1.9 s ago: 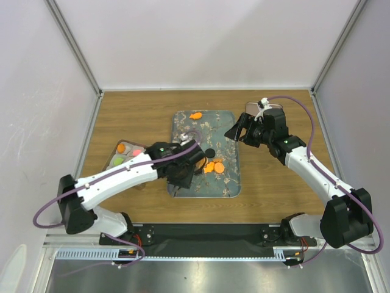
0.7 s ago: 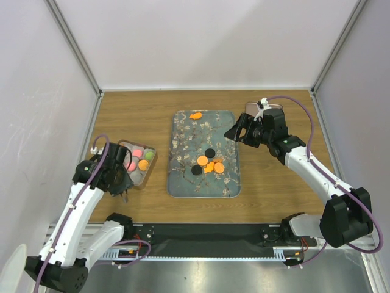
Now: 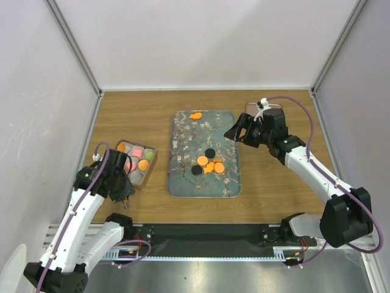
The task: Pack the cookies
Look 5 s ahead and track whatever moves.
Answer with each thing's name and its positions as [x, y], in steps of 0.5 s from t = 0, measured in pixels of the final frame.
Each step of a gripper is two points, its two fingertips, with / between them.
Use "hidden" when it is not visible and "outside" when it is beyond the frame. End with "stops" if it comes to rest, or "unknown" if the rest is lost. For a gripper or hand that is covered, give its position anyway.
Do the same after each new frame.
thin metal tongs: [120, 190] [120, 190] [120, 190] [120, 188] [120, 183] [124, 172] [133, 150] hidden [274, 178] stops
robot's left gripper: [125, 197]/[131, 194] [125, 198]/[132, 194] [124, 198]/[132, 193] [124, 196]/[132, 191] [122, 193]/[131, 189] [122, 181]/[131, 178] [138, 149]/[146, 145] [198, 143]/[207, 144] [260, 175]/[269, 181] [261, 181]/[272, 189] [261, 176]/[275, 188]
robot's right gripper: [225, 135]/[238, 139] [225, 135]/[238, 139] [225, 135]/[238, 139] [225, 135]/[238, 139] [225, 135]/[238, 139] [225, 135]/[238, 139] [227, 134]/[241, 138] [248, 112]/[264, 119] [281, 105]/[300, 115] [284, 114]/[304, 125] [286, 119]/[306, 130]

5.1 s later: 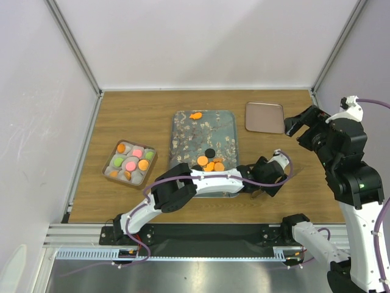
square rose-gold tin lid: [264, 117] [264, 117] [264, 117] [264, 117] [264, 117] [263, 117] [263, 117] [266, 115] [270, 98] [215, 120] [187, 133]
robot's left gripper: [261, 175]/[276, 187] [258, 158]/[274, 168] [202, 144]/[220, 147] [152, 150]/[171, 154] [148, 157]/[168, 162] [148, 158]/[168, 163] [148, 157]/[168, 163] [148, 156]/[168, 162] [142, 150]/[163, 152] [154, 142]/[171, 143] [157, 144]/[172, 141]
robot's right gripper: [287, 119]/[306, 130] [289, 107]/[309, 118] [273, 93]/[292, 104] [278, 106]/[289, 115] [279, 118]/[288, 124] [280, 119]/[286, 123] [282, 121]/[284, 122] [284, 125]/[284, 125] [288, 111]/[288, 111] [239, 127]/[239, 127] [210, 137]/[210, 137]

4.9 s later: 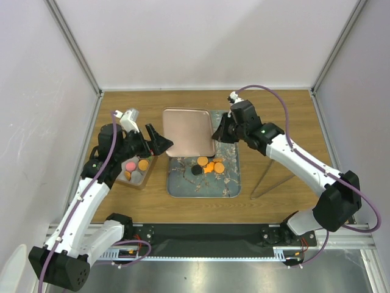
square rose-gold tin lid: [189, 132] [179, 138] [178, 143] [167, 141] [164, 142] [168, 145] [172, 144] [180, 127] [166, 126] [150, 135] [149, 135]
robot's left gripper: [157, 145]/[172, 142] [160, 143]/[170, 141] [165, 143]/[166, 143] [153, 141]/[154, 140] [151, 144]/[152, 143] [156, 146]/[157, 145] [155, 149]/[164, 134] [118, 133]/[132, 115] [88, 163]/[96, 148] [90, 170]/[94, 160] [102, 179]/[104, 170]
robot's right gripper: [214, 136]/[214, 136] [204, 141]/[204, 141] [202, 144]/[206, 143] [184, 157]/[200, 144] [171, 170]/[182, 153] [169, 157]/[174, 149] [172, 154]/[173, 152] [183, 136]/[184, 135] [169, 123]/[171, 122] [157, 131]/[158, 131] [159, 130]/[160, 130]

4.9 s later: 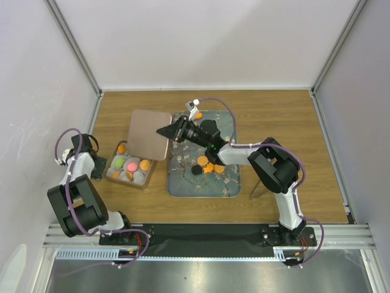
orange cookie: [115, 175] [124, 178] [127, 179] [127, 179] hidden hidden hidden hidden hidden hidden hidden
square rose-gold tin lid: [149, 135] [151, 135] [148, 142] [143, 150] [139, 157] [136, 158] [136, 159] [137, 160] [140, 161] stops
square cookie tin with paper cups: [131, 165] [138, 167] [141, 167] stops
robot's left gripper: [100, 177]/[103, 169] [109, 179]/[112, 170] [108, 177]/[112, 164] [95, 168]/[101, 150] [99, 164]/[107, 146] [102, 165]/[111, 147] [105, 167]/[114, 150] stops
robot's right gripper: [158, 130]/[159, 130] [160, 130]/[161, 131] [156, 137]/[157, 138] [150, 144]/[151, 144] [148, 149]/[148, 150] [146, 152]/[147, 152] [145, 153]/[146, 154] [146, 153]/[147, 154] [150, 153]/[151, 154] [155, 153]/[156, 155] [161, 154]/[161, 156]

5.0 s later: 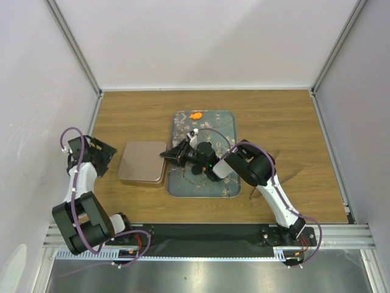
robot's right gripper: [161, 154]/[162, 156] [168, 155]/[169, 157] [167, 151]/[168, 152] [151, 147]/[153, 149] [155, 150]/[156, 151] [156, 151]/[157, 152] [158, 152]/[159, 153] [157, 159]/[158, 160] [155, 170]/[157, 171] [159, 149]/[161, 150] [159, 144]/[160, 144]

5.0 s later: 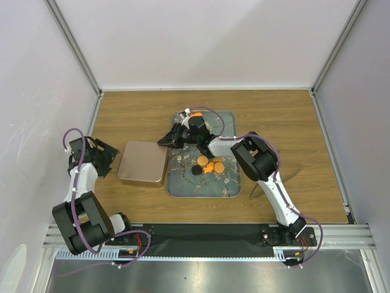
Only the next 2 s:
robot's left gripper: [111, 168]/[119, 152] [110, 167]/[119, 152] [117, 139]/[132, 128] [140, 135]/[159, 133] [139, 138]/[159, 138]
robot's right gripper: [159, 144]/[160, 144] [167, 136]/[169, 137] [203, 99]/[209, 101] [243, 120]/[262, 125] [257, 127]/[277, 133]

